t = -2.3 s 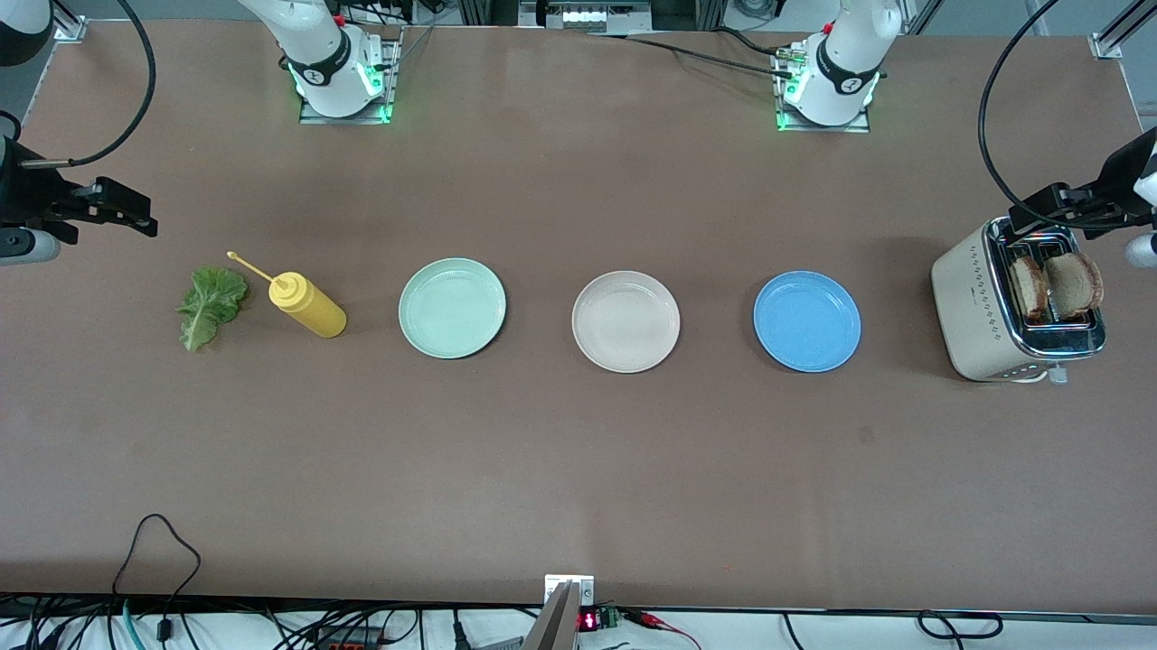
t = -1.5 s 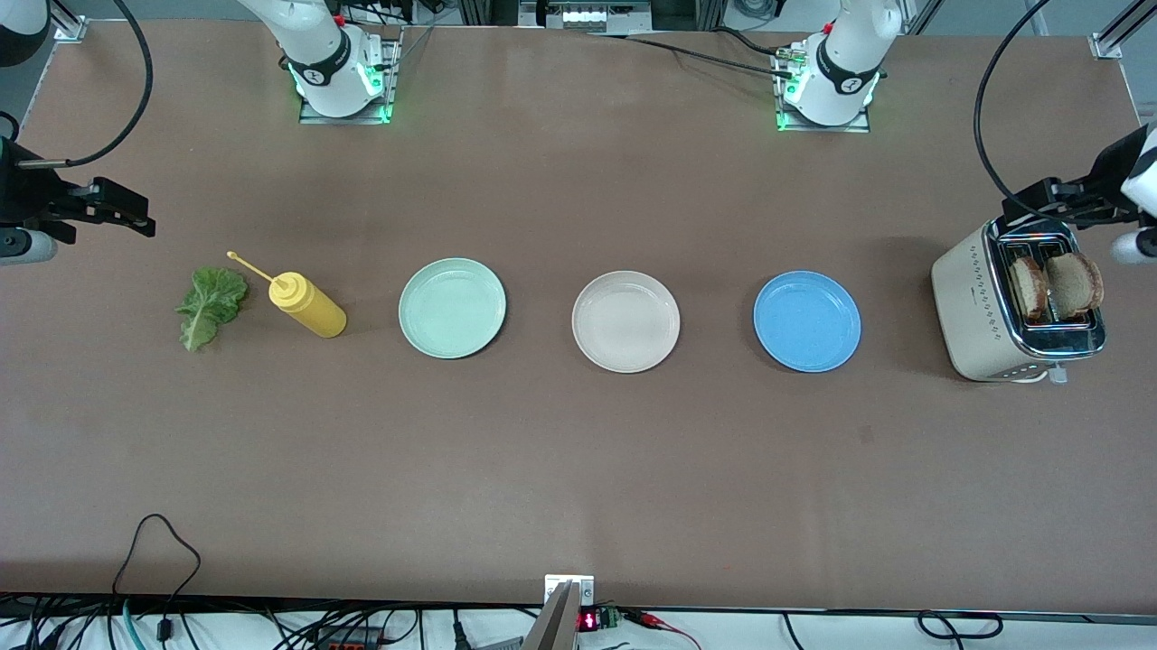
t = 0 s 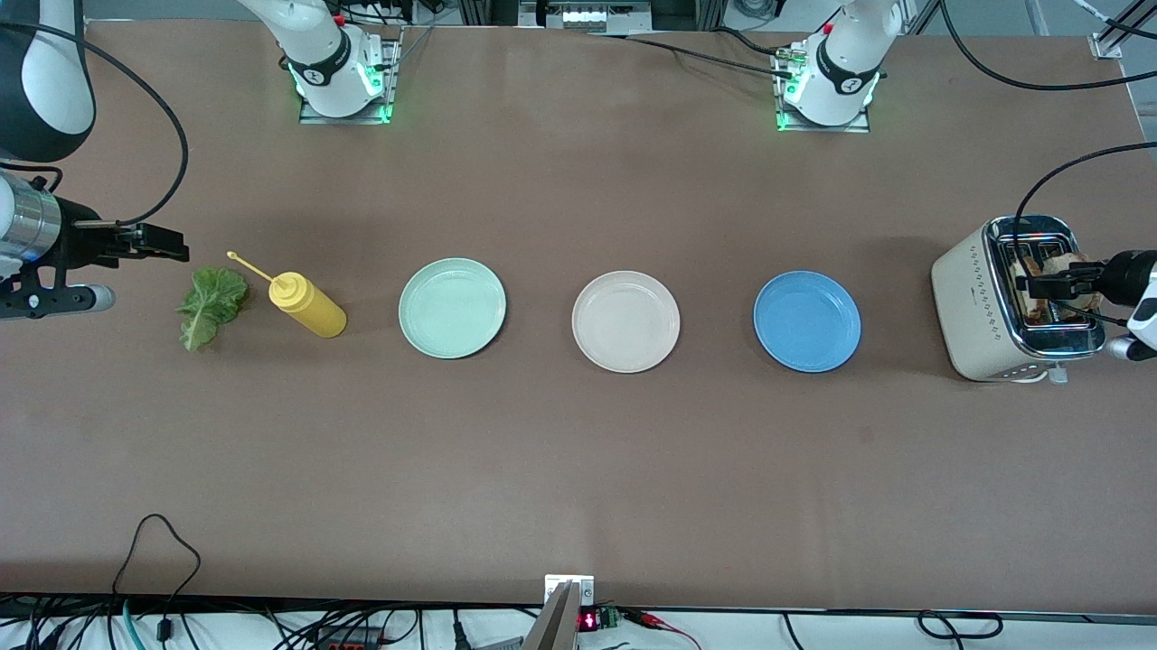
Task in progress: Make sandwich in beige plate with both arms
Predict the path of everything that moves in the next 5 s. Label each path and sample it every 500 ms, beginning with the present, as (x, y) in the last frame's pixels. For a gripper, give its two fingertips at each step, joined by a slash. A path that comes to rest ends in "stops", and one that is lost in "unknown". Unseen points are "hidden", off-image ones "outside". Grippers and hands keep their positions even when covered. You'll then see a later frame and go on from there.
bread slice: (1029, 287) (1029, 287) (1029, 287) (1023, 281) (1011, 266) (998, 250) (848, 235) hidden hidden (611, 302) (610, 306)
robot's left gripper: (1019, 283)/(1069, 270) (1004, 280)/(1045, 270) (1014, 276)/(1027, 273) (1026, 275)/(1030, 273) (1067, 268)/(1072, 267) (1060, 229)/(1066, 229) (876, 203)/(882, 205) (691, 232)/(695, 233) (627, 256)/(632, 257) (607, 272)/(611, 273) (603, 282)/(608, 282)

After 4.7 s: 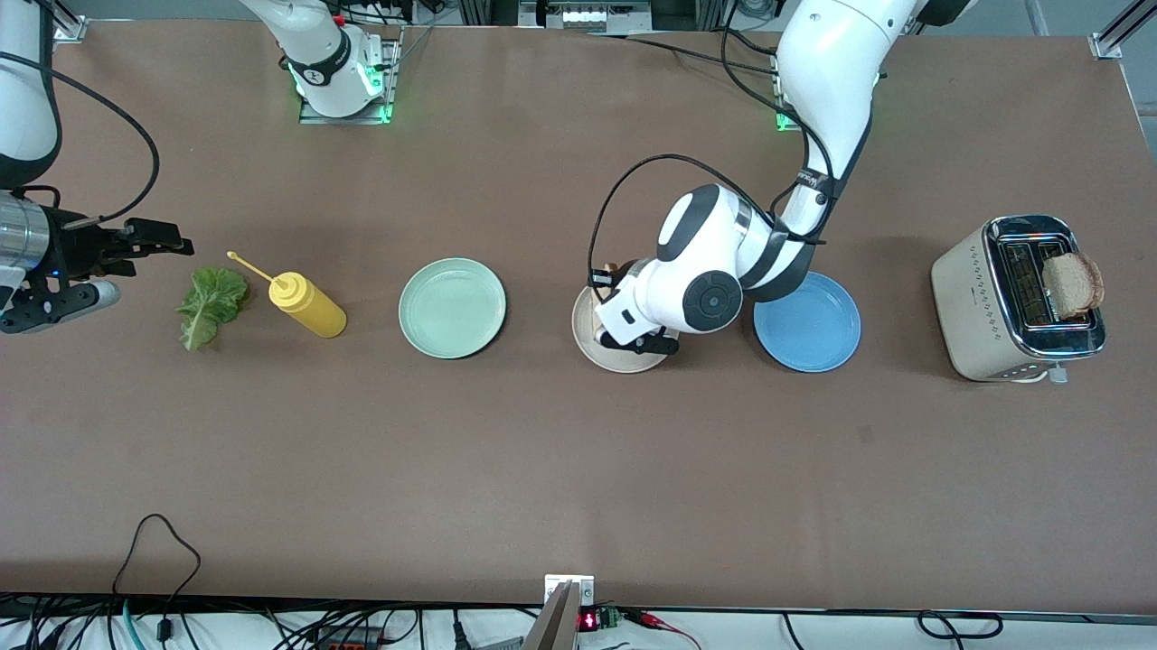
bread slice: (611, 302) (609, 309) (609, 314) (611, 317) (616, 320) stops
robot's left gripper: (605, 277)/(609, 278) (604, 283)/(608, 283) (612, 289)/(616, 290) (624, 298)/(627, 299) (630, 301)/(634, 301) (638, 303)/(648, 302) (638, 301)/(683, 302) (768, 325)/(822, 320) (941, 352)/(1000, 336) (997, 313)/(1063, 303) (1009, 271)/(1078, 263)
robot's right gripper: (135, 268)/(188, 249) (131, 261)/(171, 233) (165, 255)/(194, 224) (175, 245)/(193, 200) (181, 252)/(190, 196) (191, 259)/(196, 200) (187, 266)/(190, 208) (192, 272)/(192, 216) (224, 288)/(222, 236) (245, 301)/(244, 252) (269, 311)/(269, 264)

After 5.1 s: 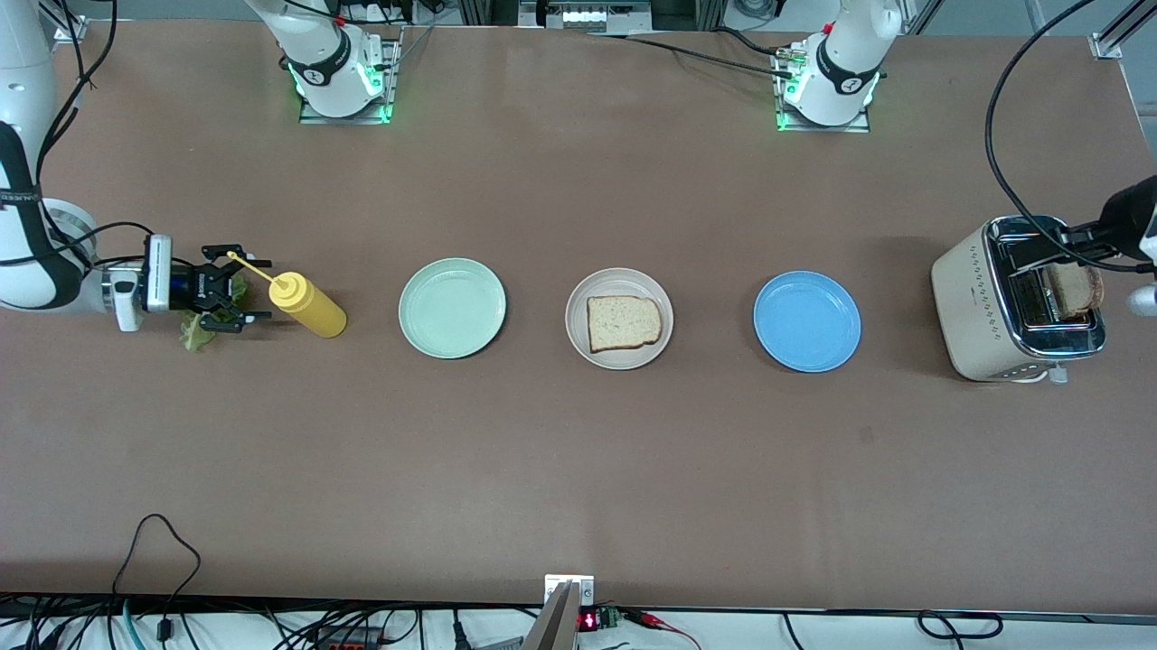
yellow mustard bottle: (307, 303) (307, 303) (307, 303) (307, 303) (307, 303) (309, 305) (306, 316) (342, 315) (380, 315) (424, 307) (479, 291)
robot's left gripper: (1005, 267)/(1073, 259) (1005, 259)/(1074, 253) (991, 263)/(1061, 258) (991, 261)/(1062, 257) (994, 250)/(1066, 245) (984, 238)/(1059, 237) stops
robot's right gripper: (272, 313)/(272, 266) (287, 323)/(289, 277) (298, 328)/(300, 282) (308, 331)/(310, 285) (317, 327)/(317, 289) (320, 323)/(320, 294) (315, 334)/(317, 305) (334, 338)/(336, 305) (384, 340)/(387, 308) (414, 330)/(419, 298) (454, 315)/(461, 284)

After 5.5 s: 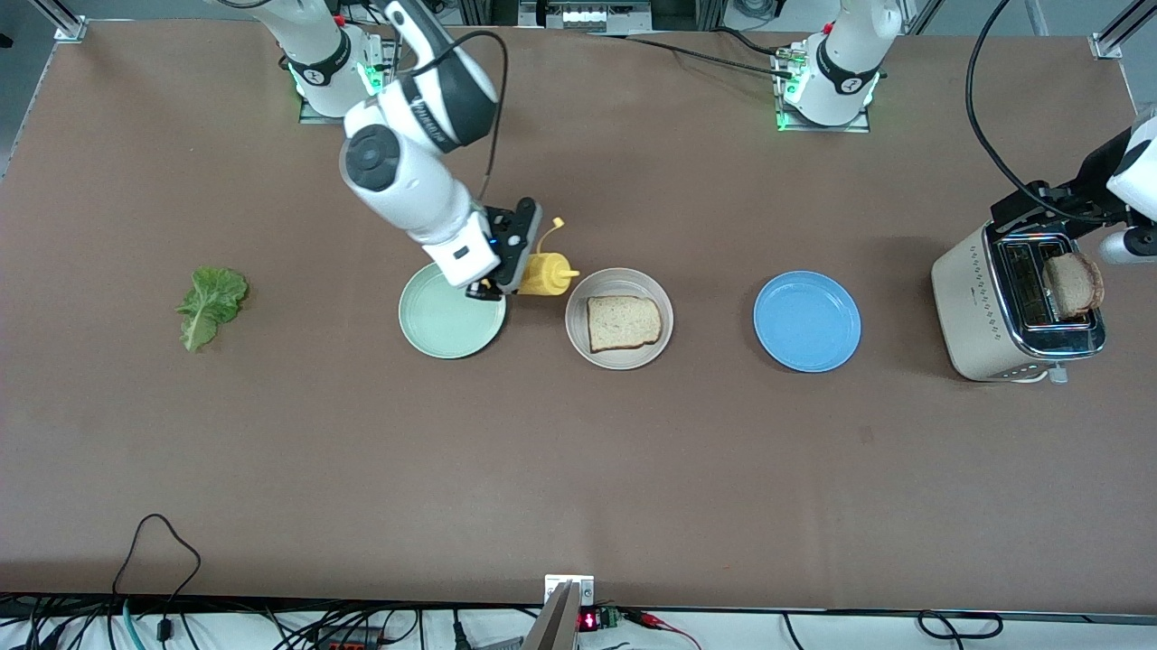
yellow mustard bottle: (535, 274) (554, 281) (549, 285) (562, 291) (558, 295) (540, 303) (489, 318) (409, 304) (340, 285) (313, 275) (314, 277)
robot's right gripper: (510, 291)/(520, 264) (542, 292)/(552, 267) (529, 297)/(540, 274) (549, 304)/(560, 281) (544, 309)/(555, 286) (535, 312)/(545, 289) (467, 332)/(483, 307) (384, 317)/(396, 288) (332, 305)/(339, 275) (307, 294)/(309, 266) (317, 296)/(318, 271)

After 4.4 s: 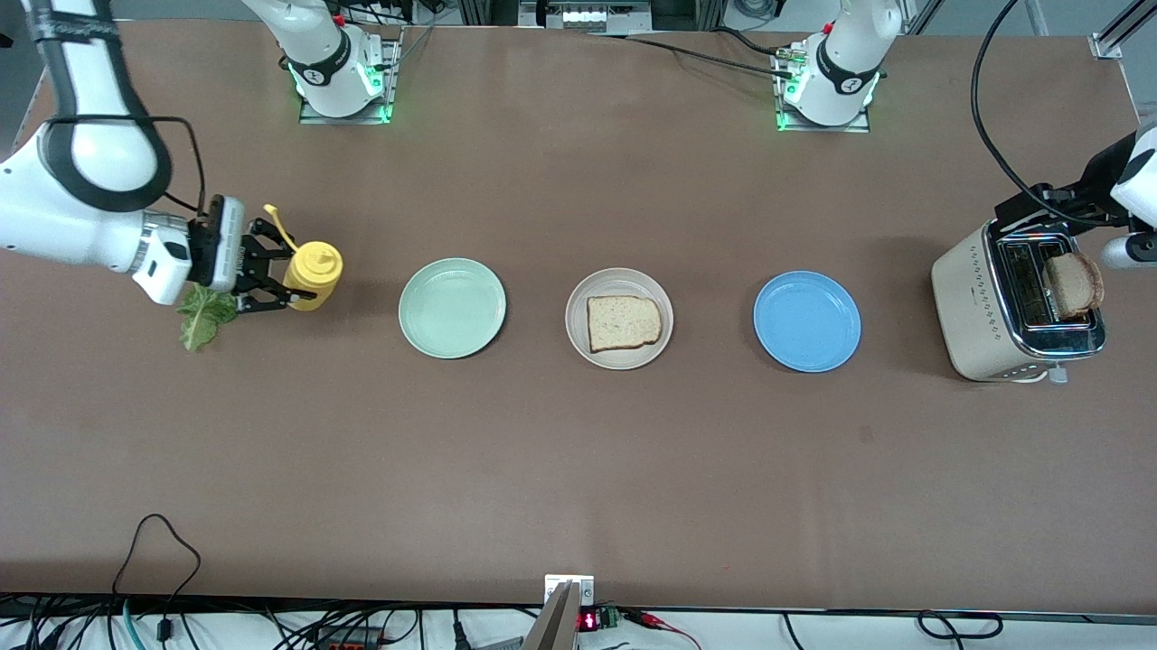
robot's left gripper: (994, 234)/(1066, 230) (994, 233)/(1066, 229) (988, 232)/(1061, 228) (984, 231)/(1057, 228) (985, 231)/(1058, 228) (989, 231)/(1062, 228) (983, 227)/(1056, 225) (983, 227)/(1055, 225) (981, 226)/(1054, 224) stops
robot's right gripper: (313, 295)/(317, 267) (313, 296)/(314, 270) (324, 296)/(325, 272) (323, 296)/(324, 272) (317, 298)/(320, 270) (311, 304)/(316, 266) (299, 305)/(304, 266) (269, 299)/(275, 260) (228, 305)/(236, 262) (179, 312)/(194, 267) (128, 338)/(161, 296)

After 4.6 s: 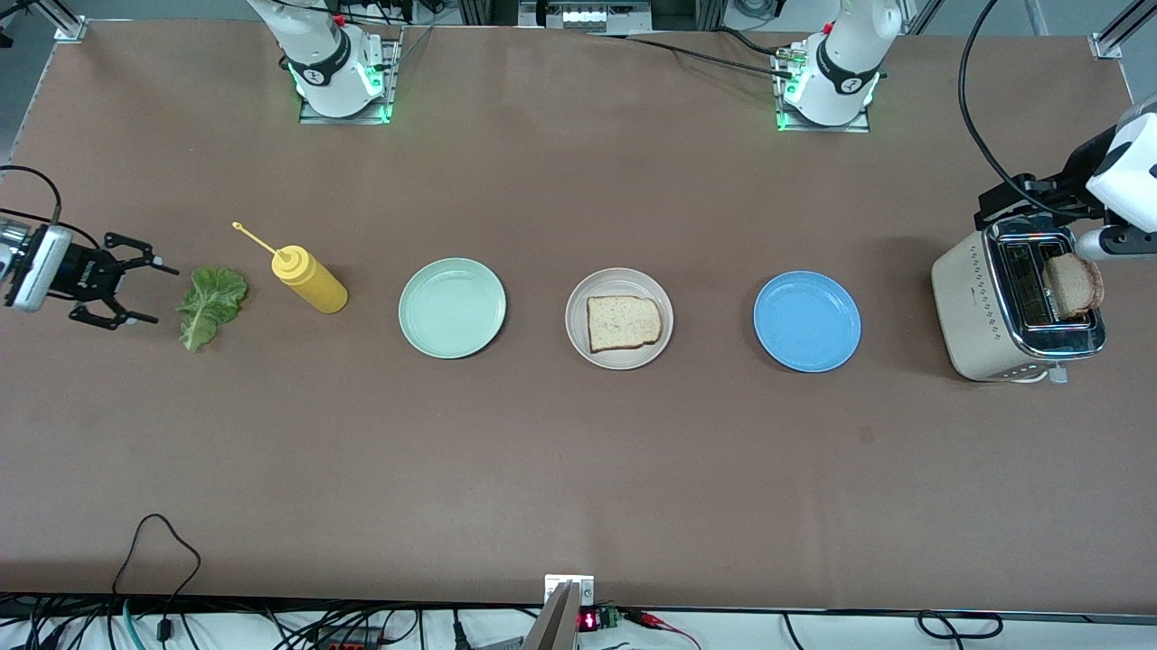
robot's right gripper: (157, 320)/(177, 276) (125, 341)/(162, 302) (120, 342)/(167, 320) (140, 335)/(190, 329) (165, 335)/(213, 333) (164, 330)/(210, 330) (166, 329)/(212, 329) (176, 329)/(207, 329) (186, 330)/(198, 330) (191, 330)/(193, 330) (180, 325)/(181, 325)

